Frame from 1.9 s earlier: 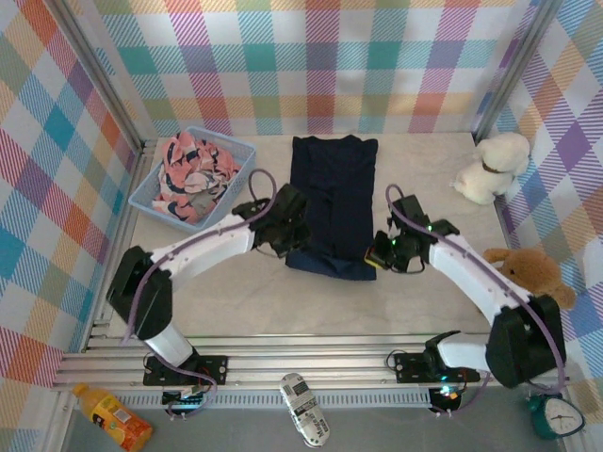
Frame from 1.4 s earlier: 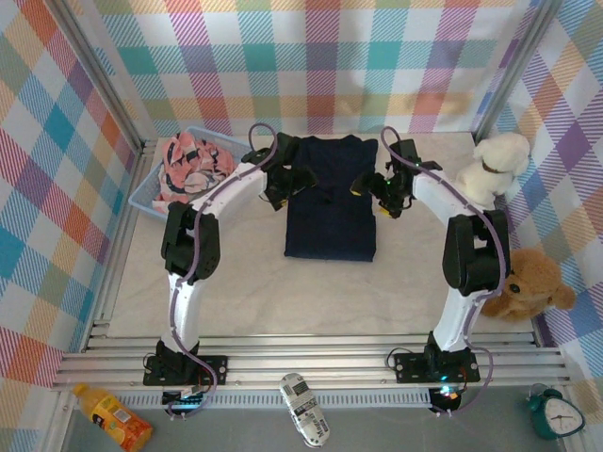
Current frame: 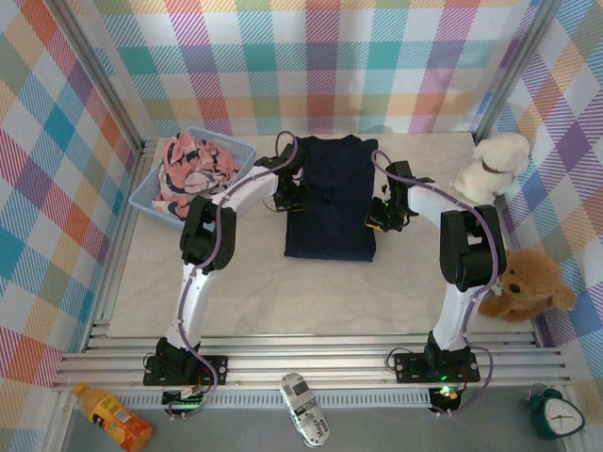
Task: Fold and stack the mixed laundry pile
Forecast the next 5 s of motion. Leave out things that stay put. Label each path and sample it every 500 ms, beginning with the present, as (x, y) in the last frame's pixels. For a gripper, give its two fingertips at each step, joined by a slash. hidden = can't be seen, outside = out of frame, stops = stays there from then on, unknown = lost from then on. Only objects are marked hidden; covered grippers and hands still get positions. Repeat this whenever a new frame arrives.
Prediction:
navy blue shirt: (332, 199) (332, 197) (332, 196) (332, 196) (330, 206) (327, 231) (326, 236) (326, 236) (326, 236) (326, 236) (325, 229)
robot's left gripper: (301, 208)/(302, 208) (294, 191)/(295, 191) (273, 199)/(300, 191) (303, 225)/(303, 225) (300, 249)/(300, 249) (279, 279)/(293, 273) (275, 297)/(286, 288) (281, 296)/(288, 288) (273, 304)/(279, 295) (286, 303)/(292, 295) (288, 302)/(288, 302)
robot's right gripper: (369, 224)/(373, 226) (369, 209)/(370, 209) (362, 201)/(380, 209) (358, 229)/(361, 231) (361, 248)/(367, 251) (371, 268)/(385, 277) (359, 283)/(373, 293) (362, 282)/(374, 292) (362, 291)/(373, 299) (367, 295)/(372, 299) (364, 292)/(365, 293)

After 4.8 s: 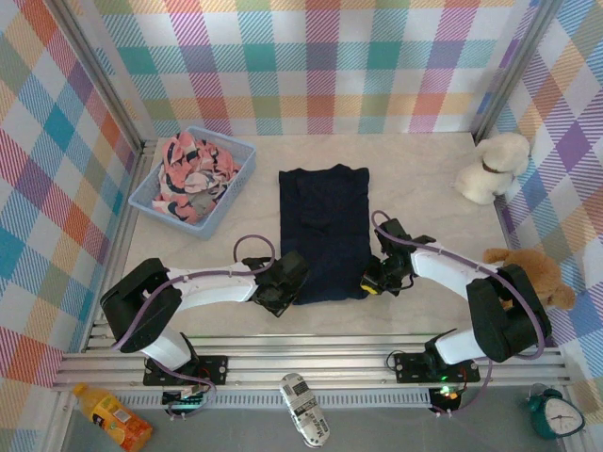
navy blue shirt: (325, 234) (324, 221) (323, 208) (322, 195) (322, 196) (324, 223) (326, 264) (326, 268) (326, 268) (327, 257) (325, 250)
robot's left gripper: (289, 299)/(289, 298) (283, 317)/(283, 317) (281, 250)/(281, 250) (273, 154)/(294, 131) (307, 177)/(313, 175) (309, 238)/(316, 237) (303, 279)/(322, 276) (268, 238)/(292, 232) (285, 250)/(288, 249) (284, 243)/(284, 243) (254, 212)/(283, 200)
robot's right gripper: (365, 288)/(365, 288) (371, 313)/(372, 314) (358, 246)/(359, 247) (355, 133)/(374, 154) (354, 175)/(367, 183) (351, 235)/(363, 240) (361, 272)/(379, 278) (354, 241)/(370, 245) (356, 243)/(360, 244) (362, 238)/(363, 238) (342, 189)/(370, 197)

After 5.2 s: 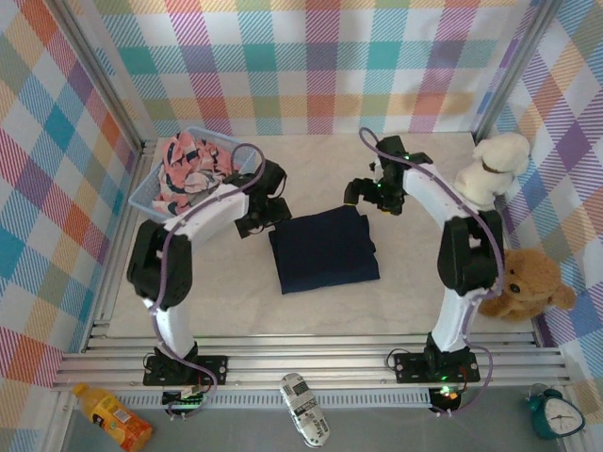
navy blue shirt: (323, 250) (323, 250) (326, 254) (321, 255) (321, 255) (322, 253) (323, 250) (338, 247) (402, 235) (436, 219) (436, 219)
pink patterned shorts: (194, 177) (194, 177) (194, 177) (194, 177) (194, 177) (194, 177) (194, 177) (194, 177) (194, 177) (197, 175) (205, 155)
robot's left gripper: (252, 230)/(281, 218) (301, 254)/(301, 254) (329, 286)/(329, 286) (347, 269)/(347, 269) (337, 286)/(337, 286) (291, 215)/(292, 214) (265, 233)/(283, 223) (253, 216)/(276, 201) (221, 180)/(241, 161) (196, 178)/(218, 157) (203, 186)/(210, 179)
robot's right gripper: (350, 203)/(379, 210) (361, 261)/(362, 262) (352, 235)/(353, 235) (349, 236)/(349, 236) (355, 227)/(356, 228) (344, 259)/(348, 262) (326, 253)/(352, 260) (315, 252)/(347, 255) (386, 238)/(418, 238) (422, 215)/(453, 216) (412, 178)/(443, 190)

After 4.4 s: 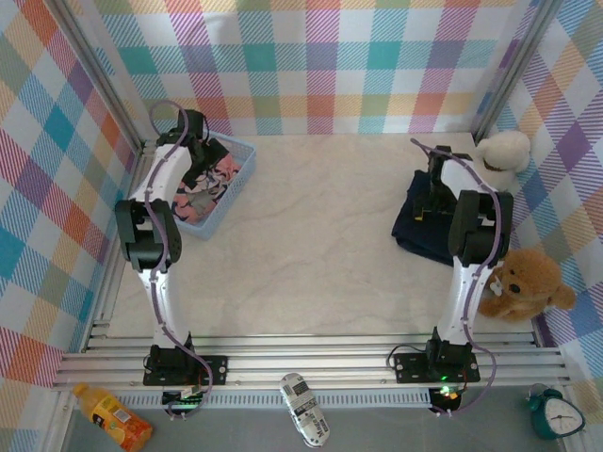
pink patterned shorts: (195, 179) (203, 159) (211, 139) (283, 140) (307, 186) (311, 197) (309, 173) (307, 143) (318, 211) stops
robot's left gripper: (197, 179)/(219, 158) (199, 186)/(214, 171) (212, 140)/(213, 139) (272, 95)/(274, 93) (270, 219)/(299, 206) (247, 231)/(274, 226) (261, 233)/(261, 232) (249, 81)/(253, 79) (252, 209)/(274, 199) (250, 228)/(277, 217) (283, 228)/(304, 227)
robot's right gripper: (423, 219)/(455, 220) (415, 184)/(446, 194) (401, 172)/(426, 191) (403, 177)/(426, 199) (358, 210)/(383, 223) (312, 222)/(331, 226) (339, 231)/(340, 231) (364, 99)/(364, 99) (367, 222)/(383, 225) (358, 218)/(376, 222) (354, 221)/(364, 222)

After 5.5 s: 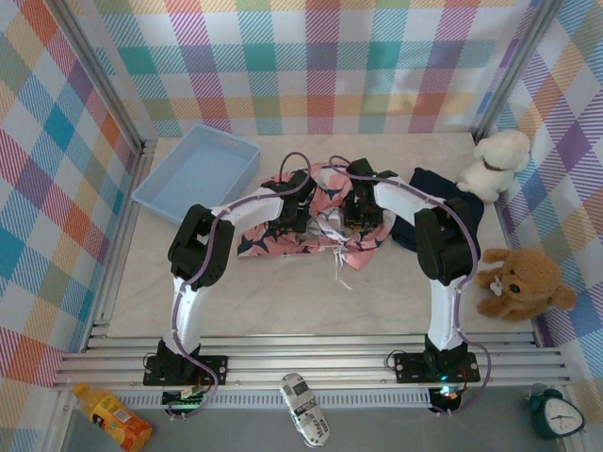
pink patterned shorts: (318, 215) (312, 216) (301, 217) (303, 215) (303, 188) (317, 155) (334, 221) (334, 242) (330, 241) (325, 225) (327, 220)
robot's left gripper: (279, 225)/(296, 226) (280, 214)/(280, 214) (281, 197)/(282, 197) (279, 212)/(279, 212) (270, 138)/(270, 138) (268, 88)/(268, 88) (284, 123)/(296, 108) (282, 197)/(301, 186) (273, 250)/(289, 245) (282, 190)/(306, 184) (298, 211)/(309, 208)
robot's right gripper: (351, 223)/(364, 224) (374, 202)/(375, 202) (349, 201)/(365, 204) (340, 221)/(341, 221) (374, 136)/(375, 136) (408, 126)/(409, 126) (384, 122)/(395, 130) (382, 186)/(398, 195) (366, 243)/(380, 249) (345, 233)/(361, 240) (369, 200)/(375, 202)

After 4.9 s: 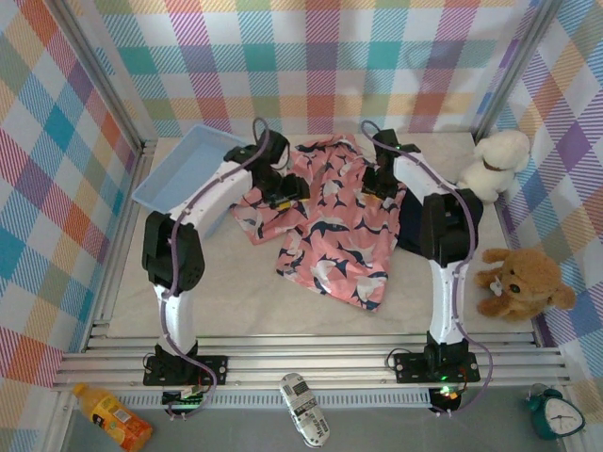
pink patterned shorts: (326, 219) (321, 224) (311, 228) (313, 227) (314, 227) (315, 227) (315, 227) (315, 228) (317, 223) (318, 215) (318, 211)
robot's left gripper: (290, 205)/(306, 200) (289, 209)/(301, 205) (286, 204)/(309, 200) (258, 198)/(279, 193) (249, 195)/(279, 187) (234, 251)/(264, 236) (230, 295)/(254, 276) (242, 299)/(247, 295) (234, 270)/(235, 270) (272, 161)/(274, 160) (249, 170)/(271, 157)
robot's right gripper: (366, 193)/(373, 195) (359, 242)/(366, 244) (352, 226)/(363, 230) (370, 191)/(381, 197) (368, 192)/(394, 205) (382, 262)/(402, 273) (381, 260)/(393, 268) (387, 266)/(388, 266) (395, 277)/(396, 277) (401, 201)/(401, 202) (401, 164)/(415, 181)

